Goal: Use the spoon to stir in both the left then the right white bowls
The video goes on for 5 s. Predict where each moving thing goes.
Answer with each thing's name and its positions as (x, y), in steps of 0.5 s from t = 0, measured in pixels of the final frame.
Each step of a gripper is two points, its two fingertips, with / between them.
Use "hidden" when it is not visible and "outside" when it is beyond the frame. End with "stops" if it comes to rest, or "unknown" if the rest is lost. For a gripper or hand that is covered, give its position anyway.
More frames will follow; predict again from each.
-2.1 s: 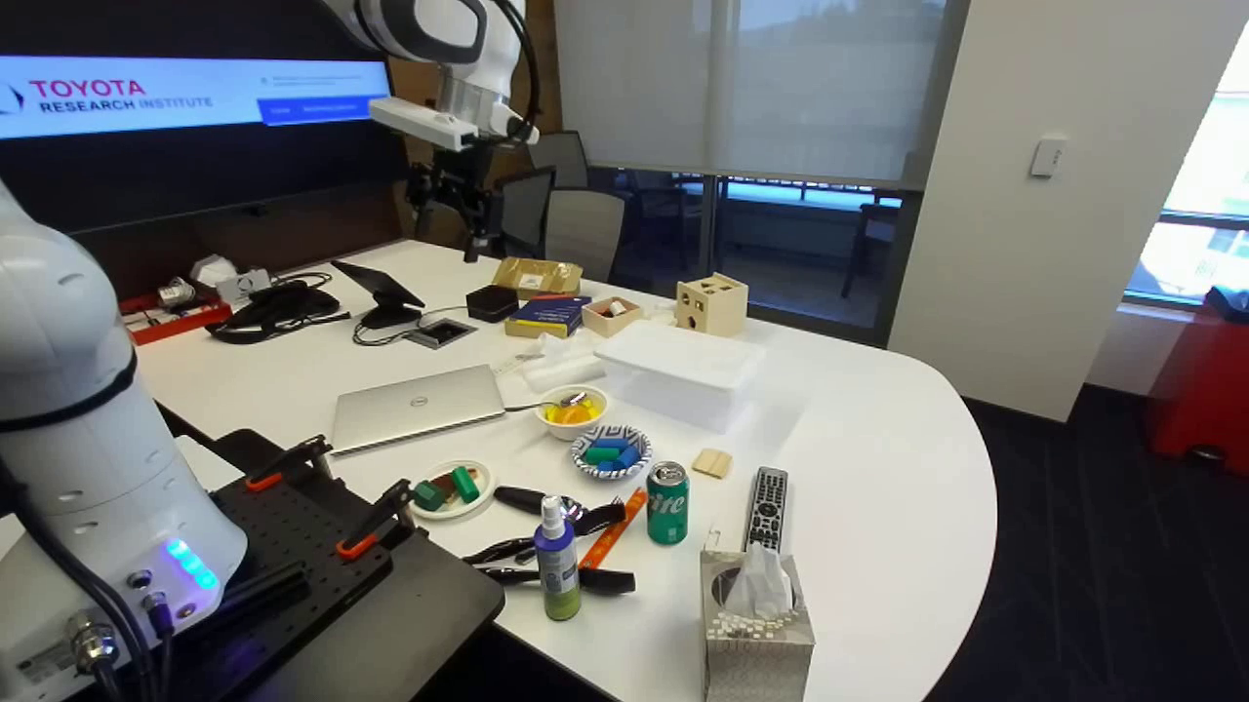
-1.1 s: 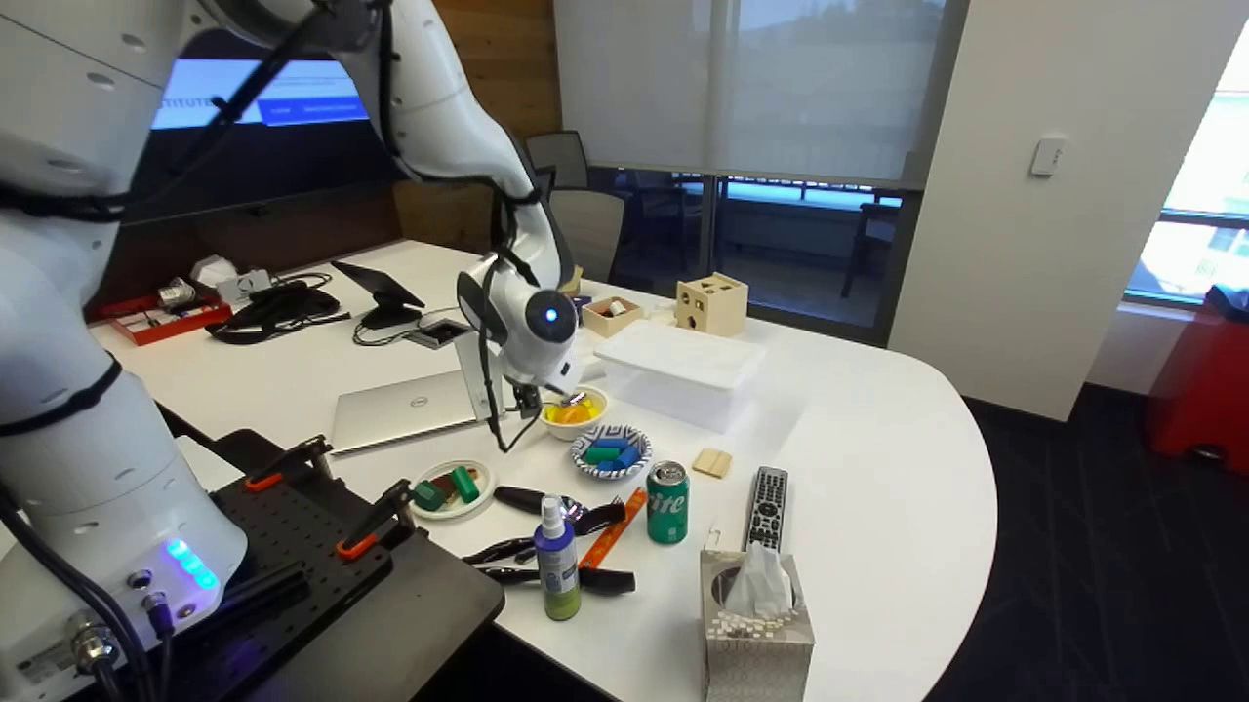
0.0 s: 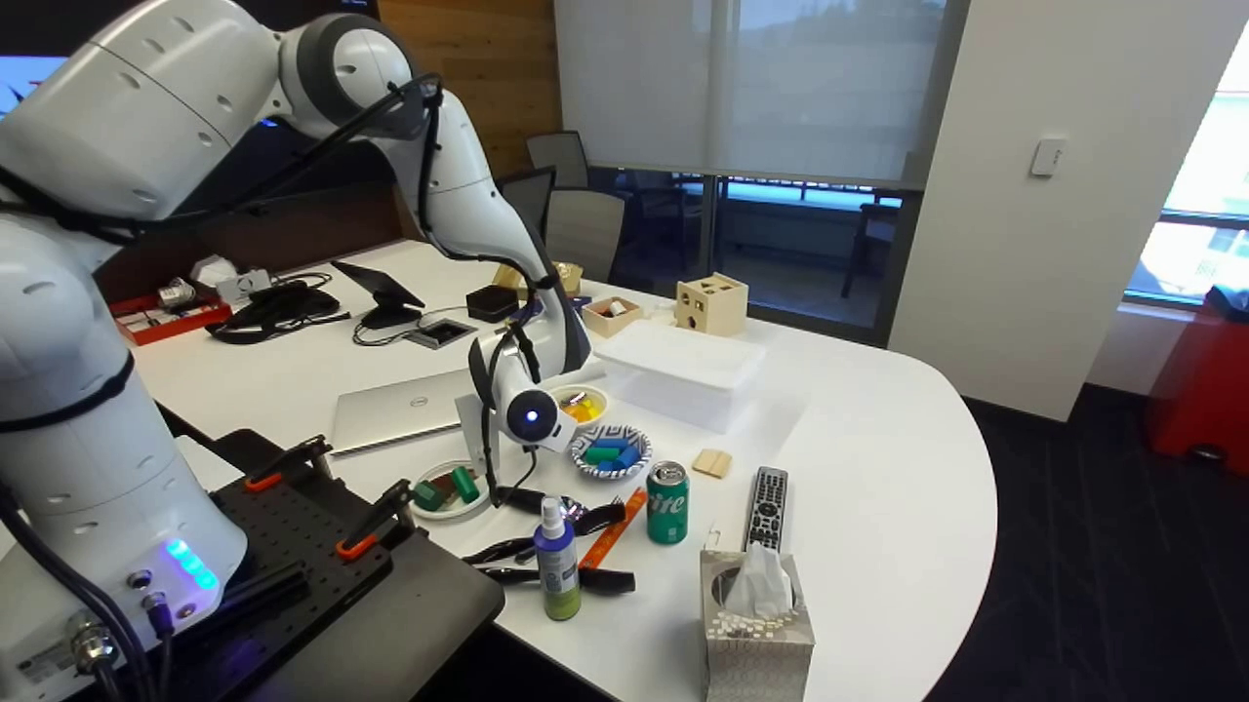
metal spoon: (550, 404) (550, 404) (550, 404) hidden hidden (556, 384) (546, 396) (541, 398) (539, 395) (537, 392) (509, 407)
white bowl with yellow blocks: (572, 411) (572, 411) (572, 411) (572, 411) (572, 412) (572, 413) (564, 425) (561, 429) (560, 429) (558, 429) (540, 432)
gripper: (524, 436)/(512, 395) (528, 425)/(519, 397) (524, 415)/(522, 410) (526, 410)/(526, 408) (511, 388)/(510, 387) (536, 385)/(535, 384) (525, 392)/(525, 391) (517, 402)/(517, 401) (523, 399)/(523, 398) (520, 387)/(519, 386) (485, 394)/(485, 393)

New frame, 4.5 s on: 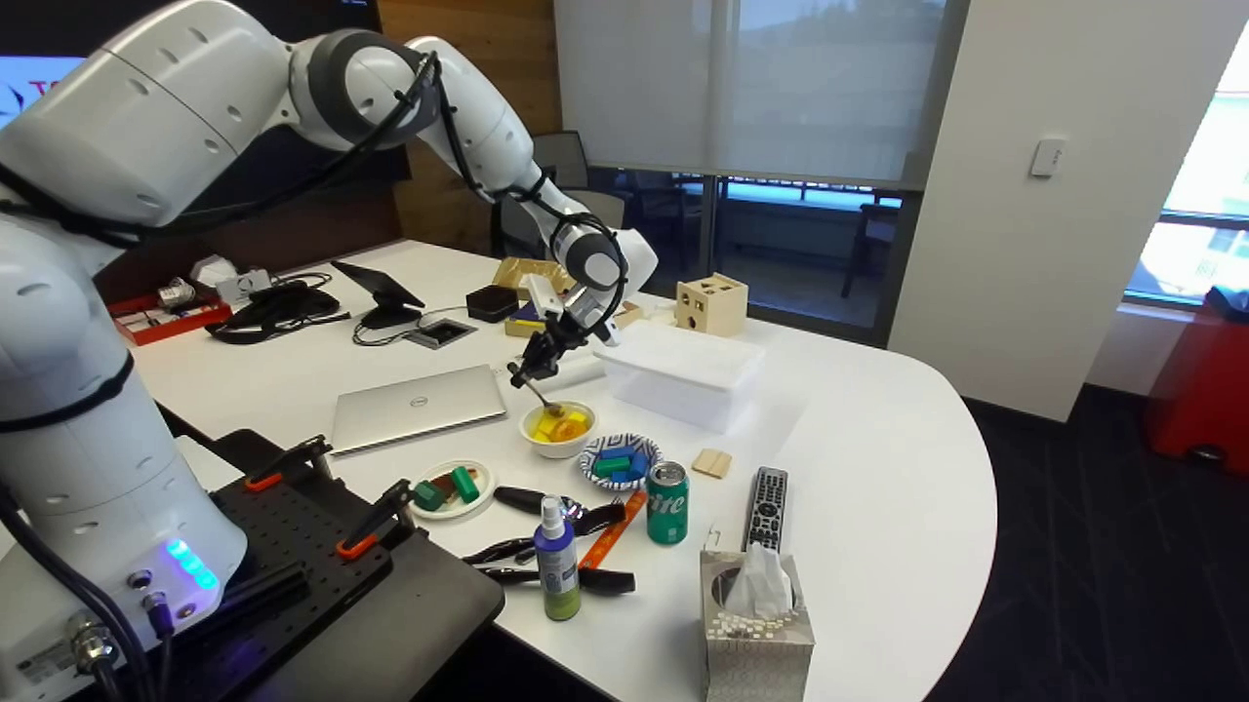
metal spoon: (537, 392) (507, 408) (515, 414) (539, 400) (542, 387) (537, 395) (540, 398) (550, 390) (560, 378) (567, 385) (589, 429)
white bowl with yellow blocks: (558, 429) (539, 432) (547, 429) (577, 411) (584, 408) (576, 406) (572, 402) stops
gripper: (517, 386)/(517, 385) (484, 395)/(484, 394) (496, 404)/(495, 404) (524, 396)/(523, 395) (522, 377)/(522, 376) (516, 389)/(516, 388) (517, 397)/(516, 396) (529, 389)/(529, 389) (540, 375)/(540, 374) (547, 381)/(547, 380) (569, 431)/(569, 430)

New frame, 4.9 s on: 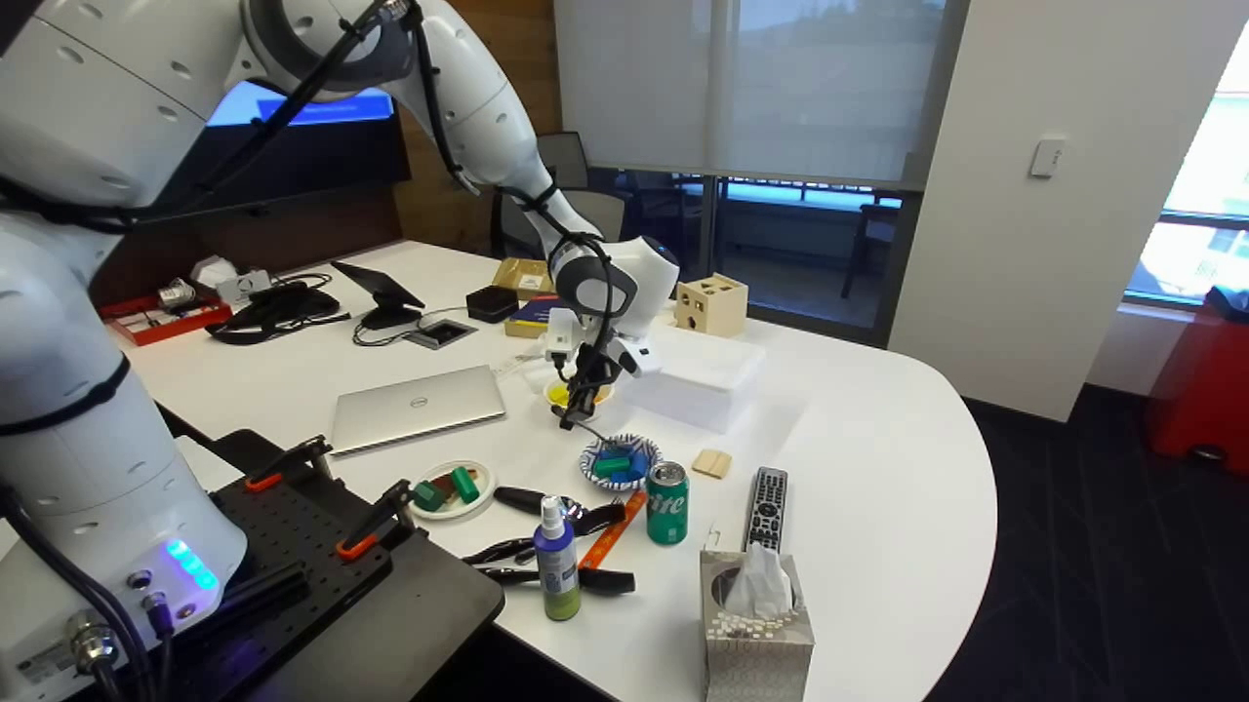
metal spoon: (589, 429) (589, 432) (595, 432) (597, 425) (594, 415) (579, 430) (579, 445) (597, 438) (615, 423) (612, 411) (595, 427)
patterned bowl with blue and green blocks: (619, 462) (619, 462) (621, 457) (623, 454) (623, 454) (623, 454) (612, 453) (626, 450) (640, 439) stops
gripper: (567, 427)/(567, 426) (570, 431)/(570, 430) (566, 430)/(566, 429) (585, 413)/(585, 412) (571, 409)/(571, 408) (549, 421)/(549, 420) (546, 437)/(546, 435) (572, 436)/(572, 435) (592, 421)/(592, 420) (581, 406)/(581, 404) (558, 416)/(558, 414)

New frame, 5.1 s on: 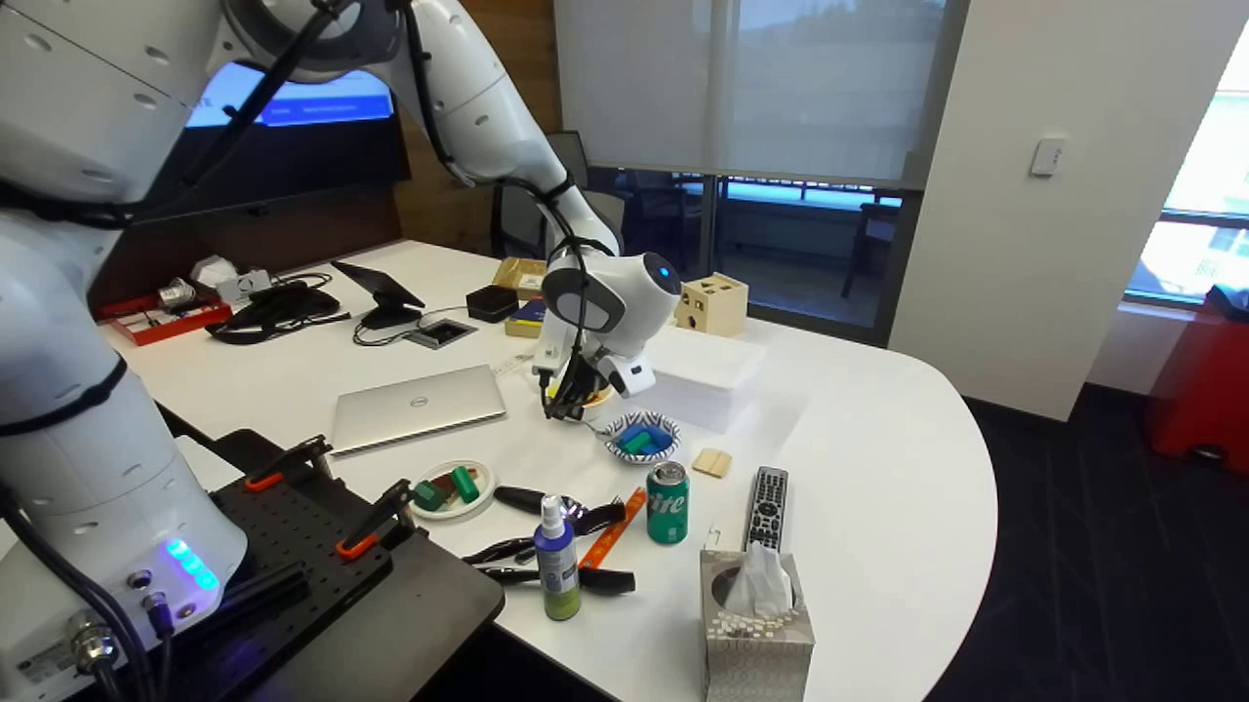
metal spoon: (593, 429) (608, 431) (624, 433) (633, 423) (611, 405) (565, 395) (547, 419) (550, 441) (549, 448) stops
gripper: (559, 417)/(559, 416) (572, 422)/(572, 421) (586, 426)/(586, 425) (606, 424)/(606, 422) (586, 402)/(586, 400) (533, 384)/(533, 383) (513, 424)/(513, 423) (520, 448)/(520, 447) (520, 457)/(520, 449) (534, 449)/(534, 421) (526, 411)/(526, 377)

